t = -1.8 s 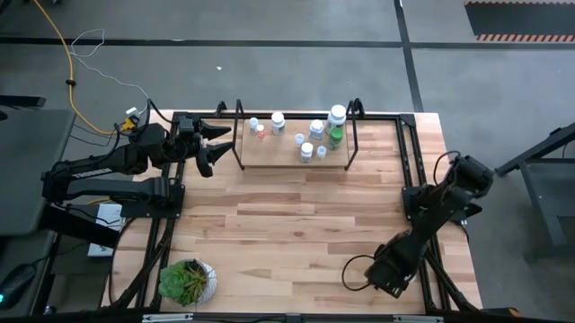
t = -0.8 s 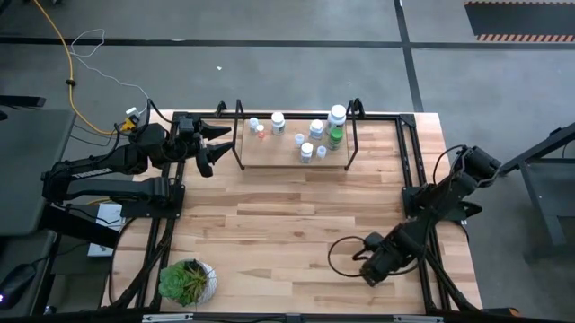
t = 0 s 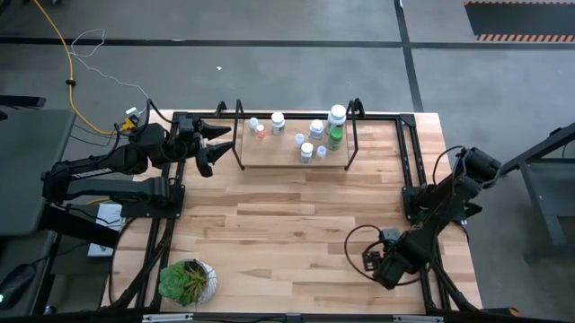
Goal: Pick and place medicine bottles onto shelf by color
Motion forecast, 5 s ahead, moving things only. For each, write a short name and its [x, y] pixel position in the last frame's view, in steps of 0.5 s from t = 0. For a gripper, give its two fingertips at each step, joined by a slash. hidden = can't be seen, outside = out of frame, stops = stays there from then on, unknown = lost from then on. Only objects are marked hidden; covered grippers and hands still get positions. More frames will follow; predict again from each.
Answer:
robot's right gripper: [379, 265]/[396, 264] [373, 270]/[389, 269] [374, 273]/[389, 267] [380, 279]/[391, 269] [385, 284]/[393, 270] [381, 284]/[390, 264] [394, 294]/[398, 271] [393, 292]/[397, 269] [392, 287]/[396, 267] [393, 284]/[396, 270] [386, 283]/[388, 272]

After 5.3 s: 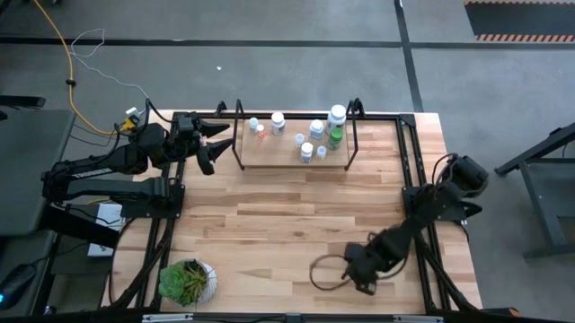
orange pill bottle with white cap: hidden [315, 214] [304, 195] [293, 176] [285, 165] [284, 164] [284, 163] [284, 163] [284, 161] [270, 164] [263, 182]
robot's left gripper: [230, 126]/[234, 139] [232, 131]/[235, 144] [252, 151]/[253, 166] [273, 156]/[275, 176] [285, 164]/[285, 180] [290, 164]/[290, 181] [290, 164]/[290, 180] [290, 166]/[290, 177] [290, 165]/[290, 175] [277, 166]/[277, 177] [260, 186]/[259, 196]
robot's right gripper: [365, 276]/[367, 265] [310, 222]/[314, 213] [281, 170]/[284, 163] [279, 163]/[281, 155] [279, 167]/[280, 158] [279, 167]/[279, 158] [278, 166]/[279, 156] [278, 167]/[279, 157] [278, 167]/[279, 153] [289, 160]/[291, 146] [286, 183]/[287, 169]

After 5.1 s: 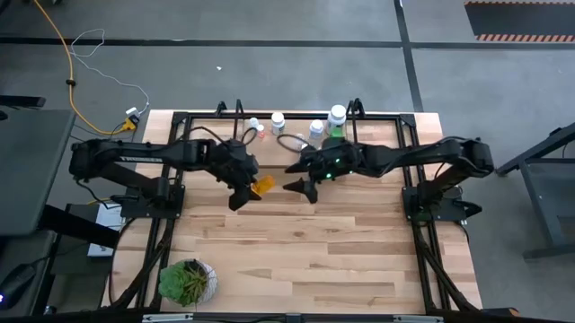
orange pill bottle with white cap: [261, 187] [267, 189] [270, 188] [271, 187] [272, 187] [273, 187] [280, 189] [289, 192] [287, 150] [284, 128] [282, 126]
robot's left gripper: [260, 189]/[260, 199] [266, 190]/[265, 201] [270, 188]/[269, 200] [270, 189]/[269, 200] [271, 188]/[270, 199] [271, 188]/[270, 200] [257, 182]/[257, 197] [248, 163]/[249, 174] [248, 131]/[251, 141] [274, 129]/[276, 142] [287, 121]/[286, 137]
robot's right gripper: [283, 187]/[285, 173] [274, 194]/[276, 179] [273, 192]/[275, 177] [272, 190]/[274, 178] [272, 190]/[274, 181] [272, 190]/[274, 182] [283, 190]/[285, 182] [296, 201]/[297, 193] [291, 148]/[292, 144] [284, 133]/[285, 125] [284, 131]/[284, 123]

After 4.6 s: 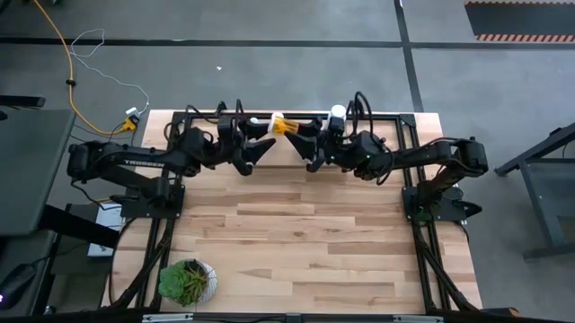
orange pill bottle with white cap: [284, 126] [282, 127] [282, 124] [282, 123] [278, 118] [270, 130] [271, 146] [278, 147] [277, 149] [276, 149] hidden
robot's left gripper: [276, 126]/[276, 140] [288, 120]/[287, 135] [286, 116]/[286, 129] [285, 115]/[285, 124] [280, 109]/[281, 118] [274, 125]/[278, 134] [273, 142]/[281, 149] [276, 141]/[285, 145] [274, 148]/[283, 150] [271, 144]/[284, 149] [270, 137]/[284, 143]
robot's right gripper: [285, 131]/[285, 124] [284, 131]/[284, 123] [284, 131]/[284, 123] [284, 131]/[284, 123] [287, 129]/[287, 117] [301, 123]/[304, 109] [304, 122]/[309, 109] stops

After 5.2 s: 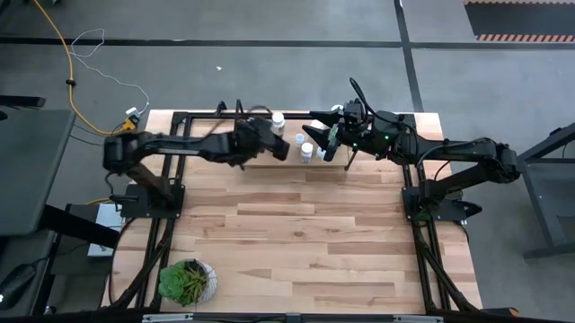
robot's left gripper: [269, 130]/[283, 136] [258, 137]/[260, 154] [225, 138]/[222, 154] [229, 159]/[226, 167] [231, 174]/[231, 174] [219, 179]/[219, 179] [222, 187]/[222, 187] [223, 189]/[223, 189] [224, 189]/[224, 189] [227, 193]/[227, 193] [228, 194]/[228, 194]
robot's right gripper: [303, 126]/[309, 113] [302, 127]/[308, 114] [301, 133]/[306, 119] [301, 135]/[305, 121] [301, 135]/[305, 122] [301, 134]/[305, 124] [305, 146]/[308, 138] [339, 164]/[339, 164] [369, 178]/[369, 178] [373, 177]/[373, 177] [360, 183]/[360, 183]

